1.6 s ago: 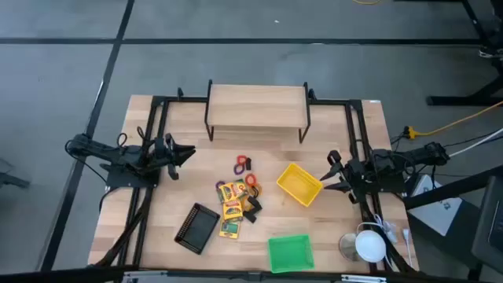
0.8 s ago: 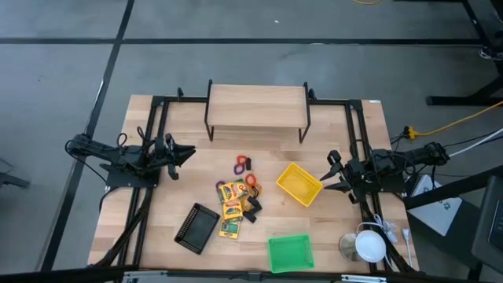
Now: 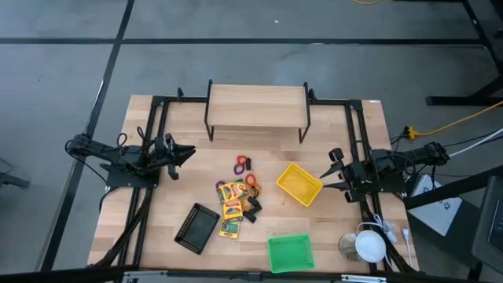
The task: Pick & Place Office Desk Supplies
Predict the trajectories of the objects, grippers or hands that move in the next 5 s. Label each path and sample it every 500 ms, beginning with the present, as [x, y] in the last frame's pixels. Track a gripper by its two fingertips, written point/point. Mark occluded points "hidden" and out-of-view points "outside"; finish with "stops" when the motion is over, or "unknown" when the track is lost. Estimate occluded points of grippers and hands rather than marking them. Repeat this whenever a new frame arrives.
robot's left gripper: [196, 148]/[197, 151] [196, 148]/[197, 151] [192, 140]/[193, 142] [181, 126]/[181, 128] [179, 124]/[178, 125] [176, 120]/[174, 122] [192, 130]/[194, 134] [210, 163]/[211, 167] [219, 173]/[224, 180] [216, 191]/[221, 197] [215, 192]/[221, 198]
robot's right gripper: [322, 186]/[319, 178] [333, 165]/[330, 157] [350, 139]/[347, 132] [327, 135]/[325, 132] [312, 120]/[313, 118] [279, 121]/[284, 117] [264, 143]/[269, 138] [255, 180]/[262, 175] [254, 186]/[263, 181] [254, 192]/[261, 188] [251, 197]/[258, 193]

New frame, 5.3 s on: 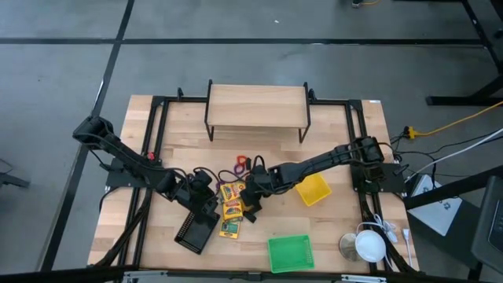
robot's left gripper: [215, 192]/[220, 198] [215, 192]/[220, 198] [218, 188]/[223, 193] [221, 181]/[227, 186] [231, 174]/[236, 181] [238, 167]/[242, 174] [237, 166]/[241, 173] [222, 153]/[227, 160] [200, 156]/[202, 161] [196, 163]/[198, 166] [196, 165]/[198, 168]
robot's right gripper: [251, 195]/[257, 192] [253, 189]/[254, 189] [244, 170]/[244, 170] [294, 161]/[294, 161] [310, 181]/[310, 181] [309, 184]/[314, 183] [294, 176]/[302, 174] [261, 171]/[268, 170] [247, 166]/[255, 164] [244, 166]/[250, 165] [242, 164]/[248, 164]

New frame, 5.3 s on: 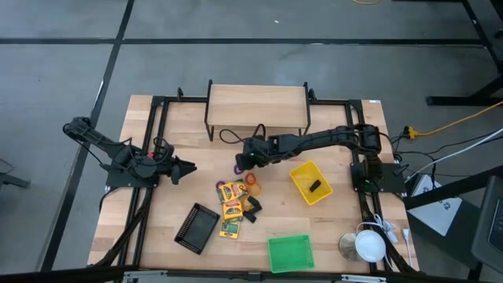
robot's right gripper: [246, 163]/[252, 162] [244, 167]/[250, 166] [246, 167]/[247, 167] [242, 151]/[242, 151] [305, 168]/[305, 168] [309, 187]/[309, 187] [307, 187]/[312, 186] [305, 184]/[314, 182] [278, 186]/[284, 182] [251, 201]/[256, 198] [253, 202]/[258, 198]

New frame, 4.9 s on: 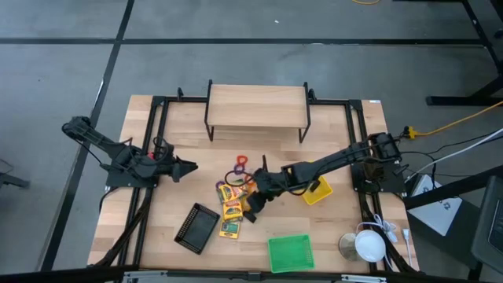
robot's right gripper: [249, 202]/[254, 198] [253, 203]/[258, 199] [251, 202]/[253, 201] [240, 186]/[240, 186] [292, 151]/[292, 151] [310, 181]/[310, 181] [306, 188]/[308, 187] [303, 192]/[312, 189] [291, 174]/[300, 171] [261, 197]/[265, 190] [256, 217]/[256, 210]

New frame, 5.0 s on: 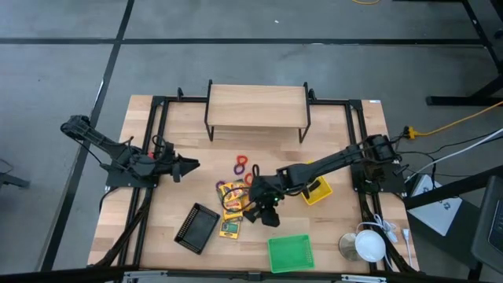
black hair tie: [255, 209] [255, 209] [255, 209] [255, 208] [255, 204] hidden hidden hidden hidden hidden [316, 191]
robot's left gripper: [200, 162]/[201, 164] [200, 162]/[202, 165] [200, 162]/[202, 165] [200, 162]/[202, 165] [200, 161]/[202, 163] [200, 160]/[201, 163] [203, 171]/[203, 175] [206, 167]/[204, 170] [206, 164]/[205, 168] stops
robot's right gripper: [256, 218]/[256, 210] [258, 213]/[258, 206] [255, 212]/[255, 200] [256, 214]/[257, 206] [253, 209]/[253, 209] [262, 173]/[262, 173] [303, 172]/[303, 172] [306, 188]/[306, 188] [310, 186]/[312, 185] [306, 185]/[317, 182] [271, 180]/[279, 176]

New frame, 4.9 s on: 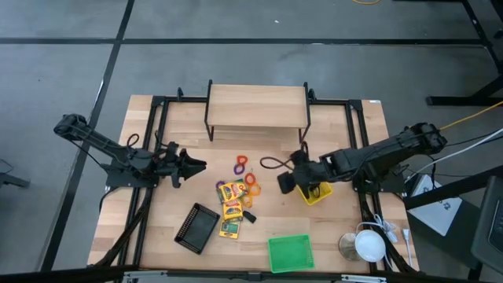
robot's right gripper: [277, 181]/[286, 177] [248, 203]/[254, 196] [248, 221]/[255, 214] [245, 220]/[252, 214] [245, 221]/[253, 216] [246, 223]/[253, 218] [249, 216]/[249, 216] [249, 206]/[249, 206] [244, 219]/[253, 212] [247, 224]/[255, 217] [250, 219]/[251, 219]

